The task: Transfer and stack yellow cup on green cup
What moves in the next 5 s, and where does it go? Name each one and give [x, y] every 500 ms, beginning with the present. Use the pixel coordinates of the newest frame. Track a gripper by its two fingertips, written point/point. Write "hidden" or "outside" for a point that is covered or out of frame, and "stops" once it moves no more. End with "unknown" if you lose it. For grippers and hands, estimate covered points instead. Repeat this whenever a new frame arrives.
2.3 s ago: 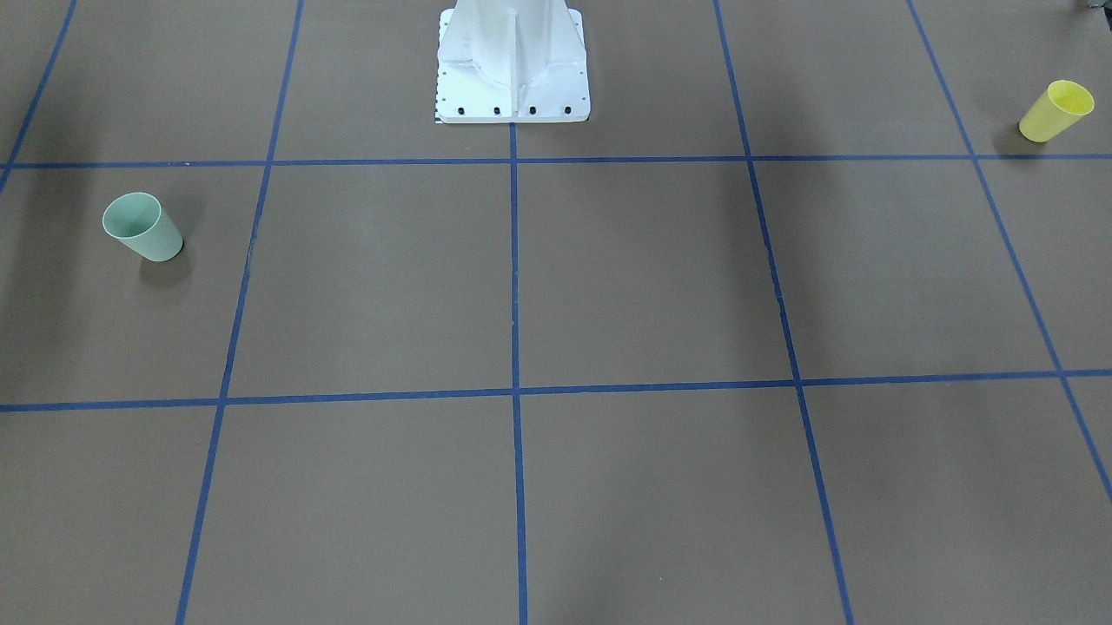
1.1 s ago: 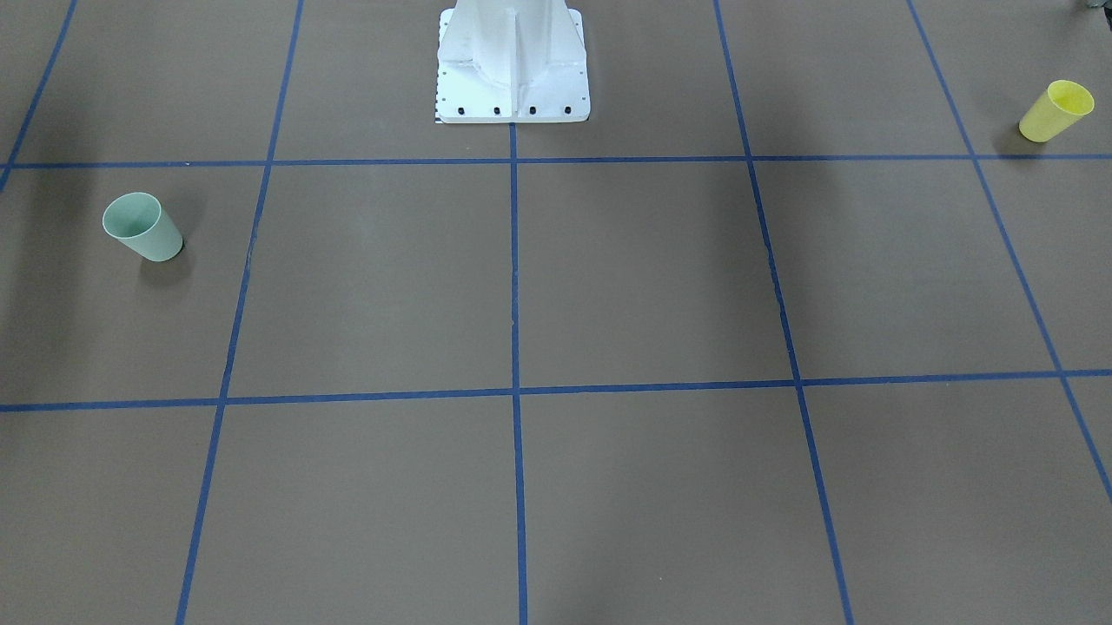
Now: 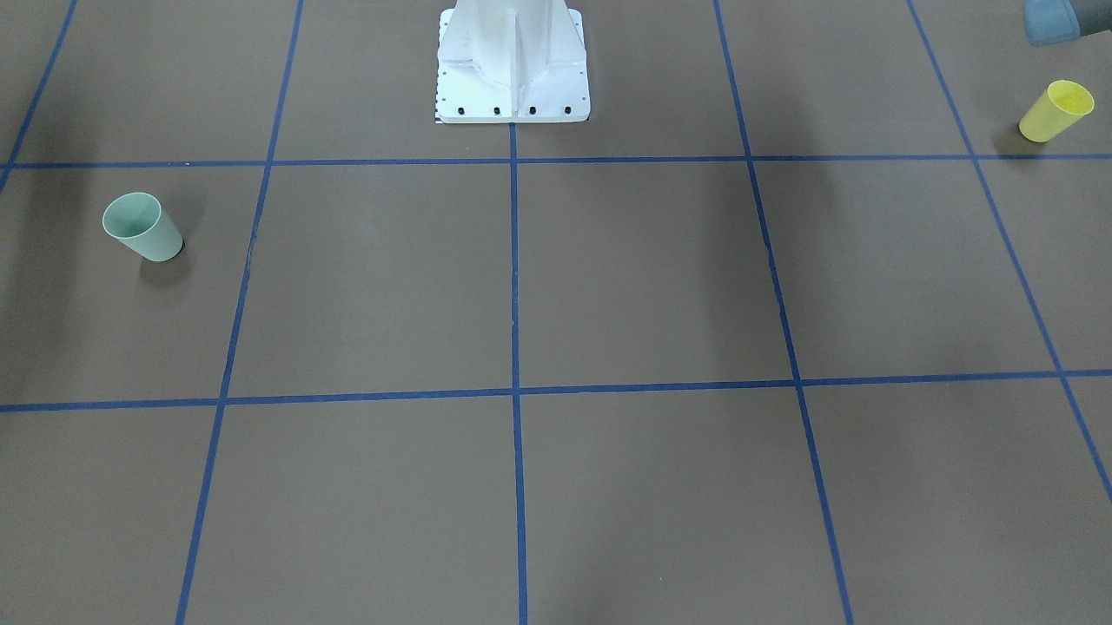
robot's left gripper: outside outside outside [1099, 149]/[1098, 203] [1053, 116]/[1071, 166] [1027, 109]/[1053, 153] [1029, 108]/[1059, 148] [1038, 100]/[1070, 138] [1045, 92]/[1078, 130] [1036, 91]/[1070, 128] [1037, 91]/[1065, 121]
robot's right gripper: outside outside [42, 241]/outside [89, 239]/[11, 274] [106, 237]/[32, 272] [132, 234]/[62, 271] [145, 234]/[76, 272] stops

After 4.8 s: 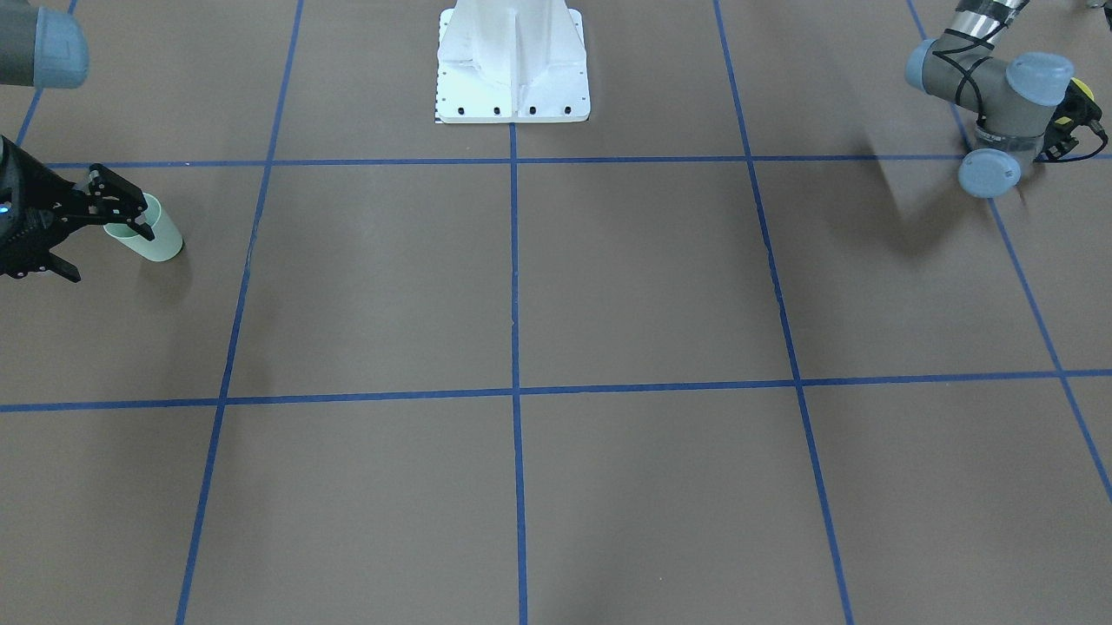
yellow cup: [1058, 108] [1073, 86] hidden hidden hidden [1083, 293] [935, 294] [786, 295] [639, 294] [573, 272] [507, 249]
robot's left gripper: [1034, 91]/[1066, 125] [1048, 84]/[1073, 111] [1087, 44]/[1105, 77] outside outside [1110, 286]/[1074, 317] [1027, 336]/[979, 356] [827, 337]/[775, 338] [649, 306]/[599, 290] [537, 269]/[494, 245] [494, 262]/[460, 230]
robot's right gripper: [152, 238]/[84, 276] [153, 237]/[84, 276] [153, 237]/[85, 275] [150, 238]/[81, 275] [120, 245]/[45, 281] [92, 239]/[11, 269] [89, 235]/[7, 265] [103, 224]/[27, 249] [154, 222]/[85, 246] [298, 248]/[229, 271] [380, 263]/[312, 288]

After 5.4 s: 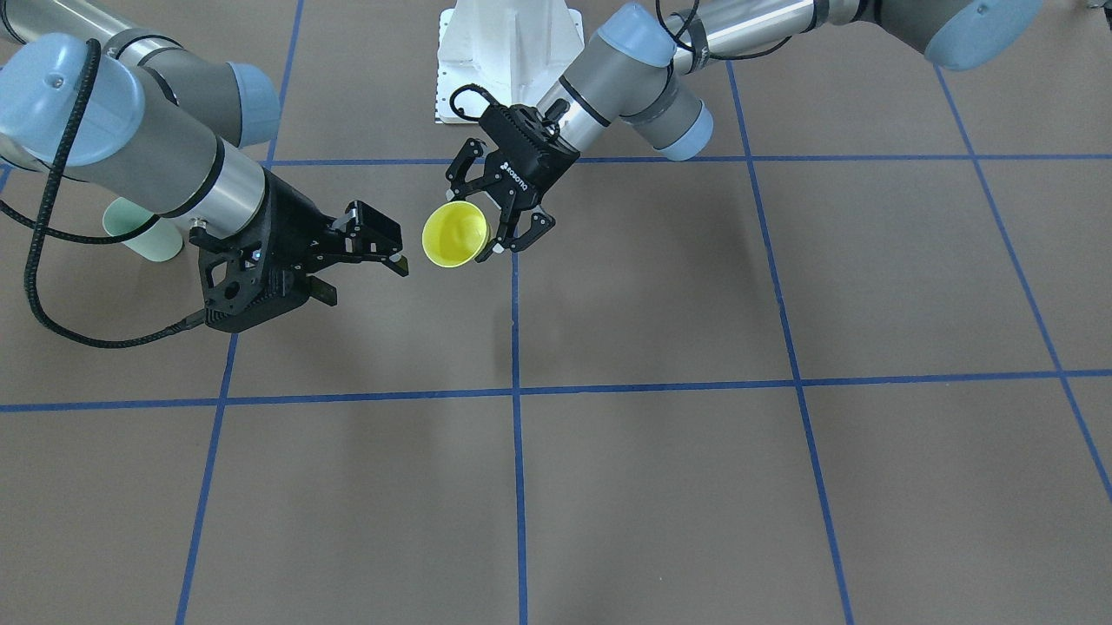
robot's right gripper: [405, 271]/[341, 299] [439, 257]/[376, 285] [454, 249]/[396, 275] [453, 254]/[402, 273] [456, 241]/[408, 260] [449, 247]/[418, 258] [441, 253]/[413, 263] [440, 254]/[412, 264] [434, 257]/[415, 263] [424, 260]/[420, 262] [424, 259]/[420, 261]

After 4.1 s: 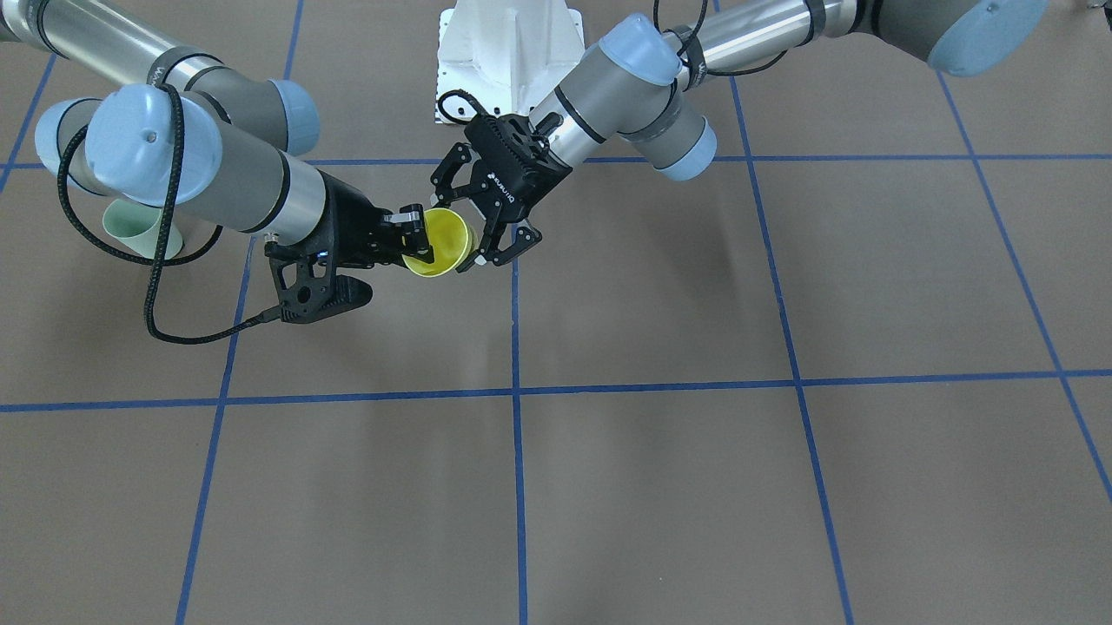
yellow cup: [441, 241] [443, 243] [444, 244] [431, 259] [405, 285] [331, 308] [226, 329] [130, 337] [104, 261] [86, 200] [97, 202]
robot's left gripper: [457, 267]/[426, 226] [457, 267]/[426, 225] [459, 268]/[425, 223] [469, 274]/[425, 217] [470, 274]/[426, 218] [477, 278]/[431, 221] [563, 345]/[506, 297] [709, 413]/[641, 375] [807, 454]/[734, 419] [818, 459]/[744, 424] [820, 461]/[747, 426]
robot's right gripper: [432, 257]/[416, 263] [424, 260]/[420, 261] [424, 259]/[420, 260] [420, 261]/[416, 262] [400, 282]/[397, 282] [294, 350]/[291, 351] [195, 384]/[191, 385] [96, 351]/[92, 351] [20, 248]/[16, 248] [62, 207]/[58, 208] [79, 213]/[75, 213]

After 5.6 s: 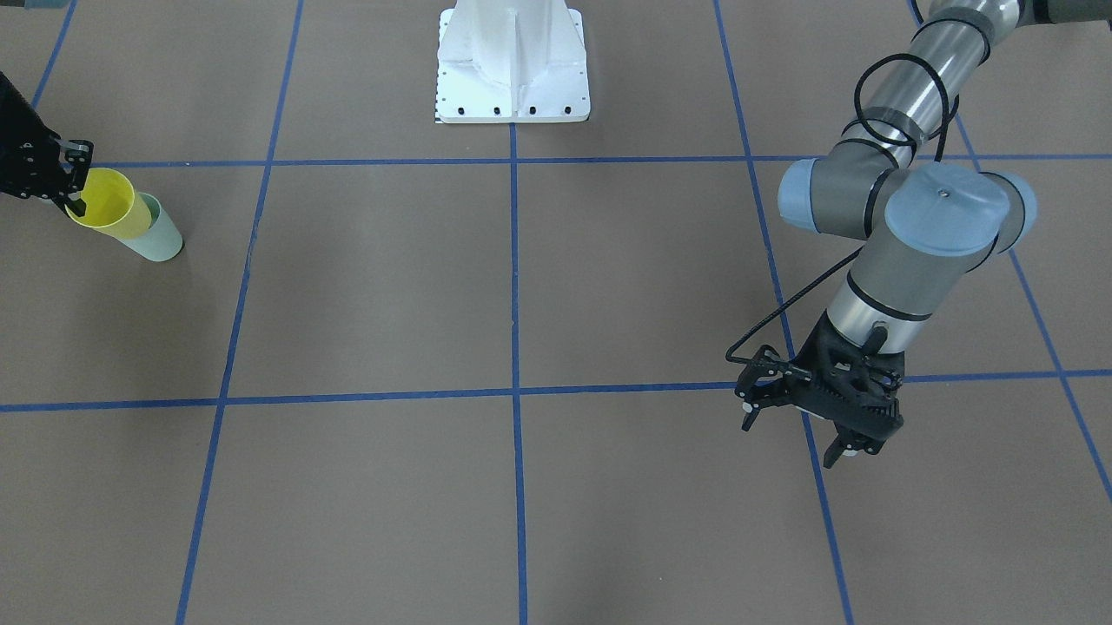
yellow cup: [111, 205] [119, 209] [127, 213] [132, 217] stops
robot's left gripper: [822, 462]/[748, 427] [822, 462]/[748, 427] [822, 462]/[749, 428] [822, 463]/[748, 428] [839, 467]/[764, 433] [994, 503]/[910, 463] outside outside outside outside outside
robot's right gripper: [82, 214]/[79, 215] [88, 213]/[85, 214] [92, 219]/[88, 219] [110, 222]/[77, 228] [124, 213]/[52, 225] [85, 225]/[10, 235] outside outside outside outside outside

